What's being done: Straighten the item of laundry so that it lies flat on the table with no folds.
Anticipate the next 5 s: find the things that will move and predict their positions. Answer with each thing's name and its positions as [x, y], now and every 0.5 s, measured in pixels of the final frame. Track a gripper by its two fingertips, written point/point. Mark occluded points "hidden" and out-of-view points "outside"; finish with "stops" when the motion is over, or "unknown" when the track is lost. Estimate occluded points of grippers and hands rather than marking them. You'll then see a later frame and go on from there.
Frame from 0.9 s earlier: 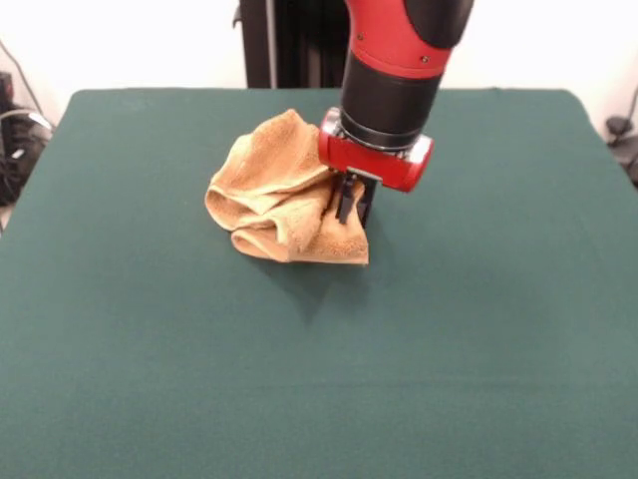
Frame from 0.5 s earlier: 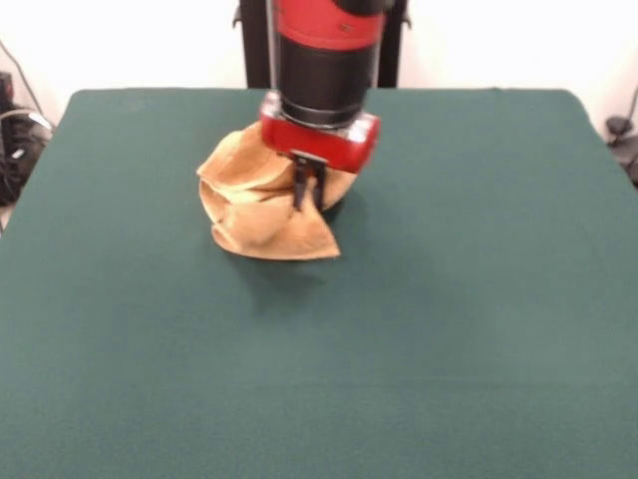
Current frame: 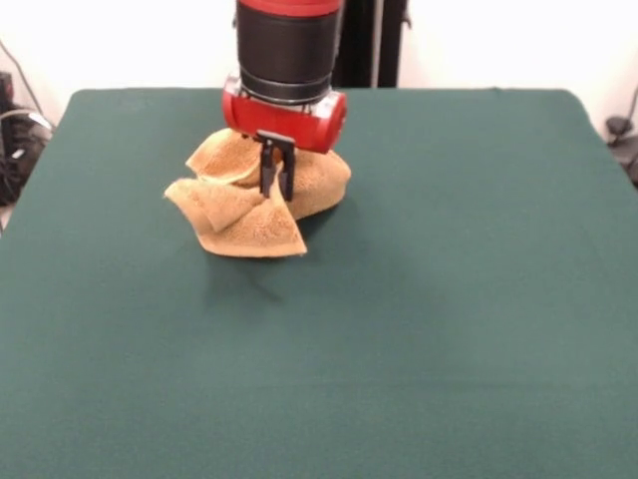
orange towel: [259, 195] [269, 198] [272, 198] [269, 198] [263, 203] [260, 205] [260, 204] [260, 203] [261, 203] [260, 199] [258, 197]
gripper: [280, 198]/[280, 198] [303, 201]/[303, 201] [308, 201]/[308, 201] [309, 198]/[309, 198] [306, 190]/[306, 190] [309, 188]/[309, 188] [311, 181]/[311, 181] [311, 178]/[311, 178] [312, 177]/[312, 177] [313, 170]/[313, 170] [313, 160]/[313, 160]

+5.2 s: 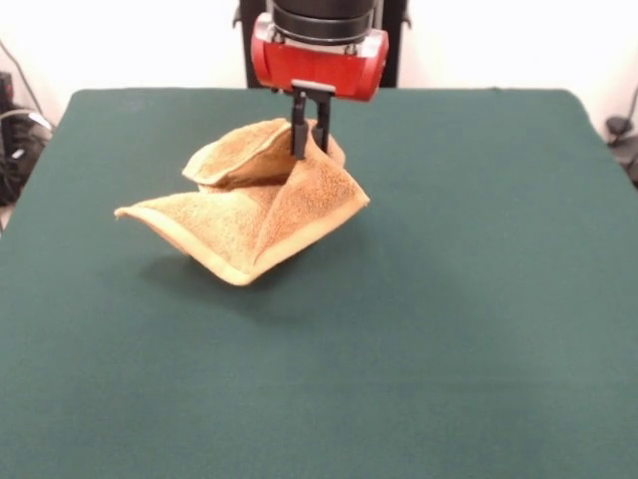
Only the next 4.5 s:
orange towel: [257, 197] [254, 195] [252, 189] [251, 187] stops
gripper: [312, 159]/[312, 159] [311, 154]/[311, 154] [305, 141]/[305, 141] [301, 136]/[301, 136] [298, 135]/[298, 135] [294, 133]/[294, 133] [286, 122]/[286, 122] [287, 115]/[287, 115] [283, 111]/[283, 111] [280, 110]/[280, 110]

